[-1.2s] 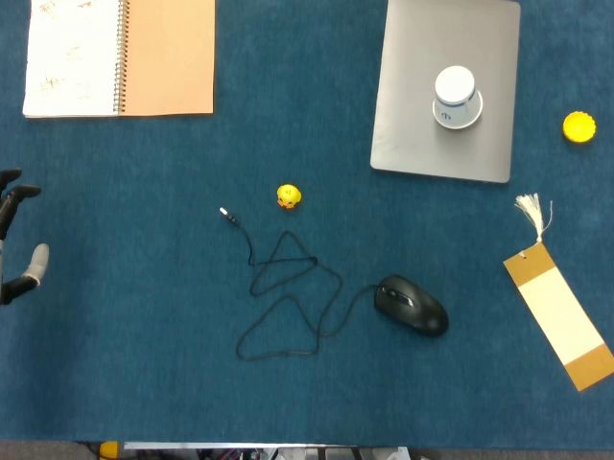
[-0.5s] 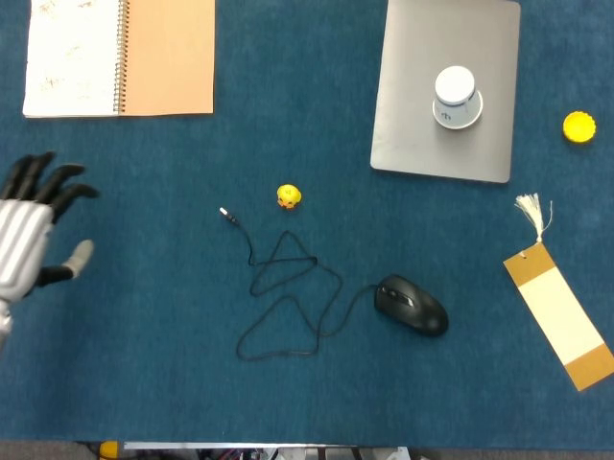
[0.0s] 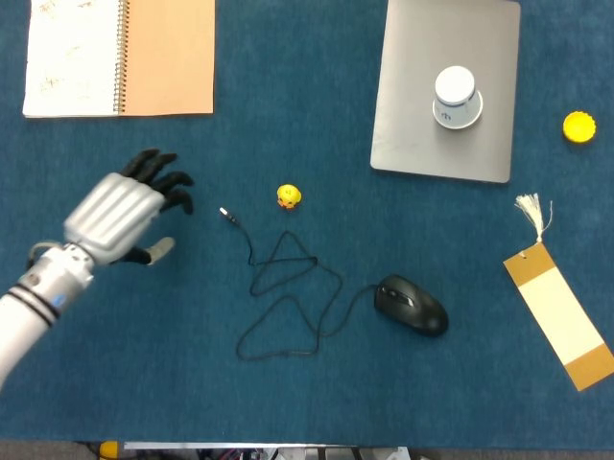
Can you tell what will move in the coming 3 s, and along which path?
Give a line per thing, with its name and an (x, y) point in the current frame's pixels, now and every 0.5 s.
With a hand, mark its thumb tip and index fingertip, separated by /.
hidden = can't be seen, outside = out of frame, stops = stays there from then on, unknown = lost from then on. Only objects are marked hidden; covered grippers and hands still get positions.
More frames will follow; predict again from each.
five-fingered robot hand: (171, 241)/(190, 212) (206, 233)/(221, 215) (228, 226)/(245, 205) (228, 226)/(243, 207) (227, 226)/(237, 211) (228, 224)/(232, 216) (229, 214)/(229, 208)

